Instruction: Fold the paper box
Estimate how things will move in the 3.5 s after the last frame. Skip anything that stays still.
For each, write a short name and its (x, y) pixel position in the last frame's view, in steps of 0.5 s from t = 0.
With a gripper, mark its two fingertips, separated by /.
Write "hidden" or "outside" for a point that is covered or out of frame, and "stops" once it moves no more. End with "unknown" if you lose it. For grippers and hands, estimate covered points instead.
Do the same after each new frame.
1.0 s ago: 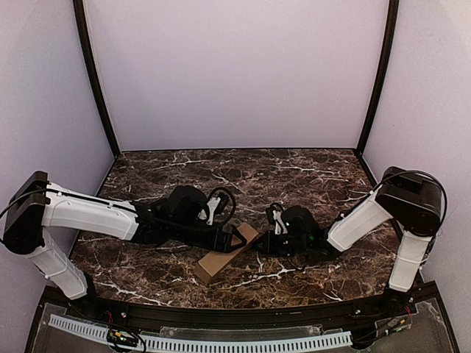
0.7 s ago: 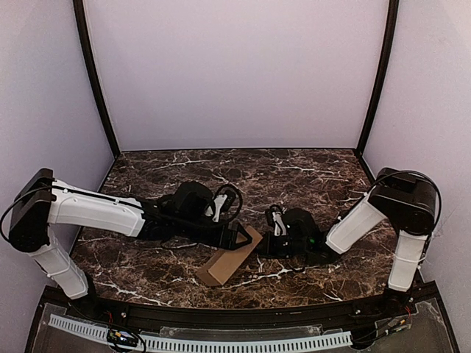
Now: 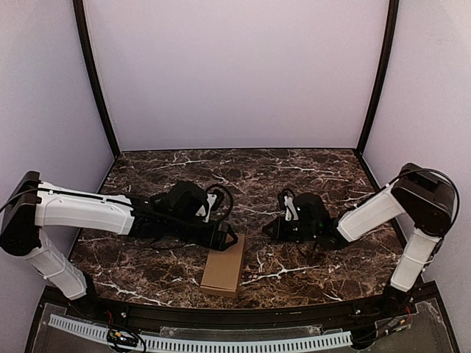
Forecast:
brown cardboard box: (224, 264) (224, 264) (224, 264) (231, 255) (243, 241) (242, 235) stops
robot's left gripper: (215, 235)/(237, 240) (193, 238)/(218, 245) (204, 256)/(224, 258) (213, 255)/(232, 253) (225, 239)/(243, 235) (218, 220)/(239, 221) (186, 184)/(214, 191) (149, 162)/(179, 174)
robot's right gripper: (263, 230)/(263, 230) (256, 243)/(256, 243) (249, 260)/(249, 260) (244, 248)/(244, 248) (255, 227)/(255, 227) (271, 207)/(279, 207) (296, 183)/(323, 179) (328, 164)/(357, 158)

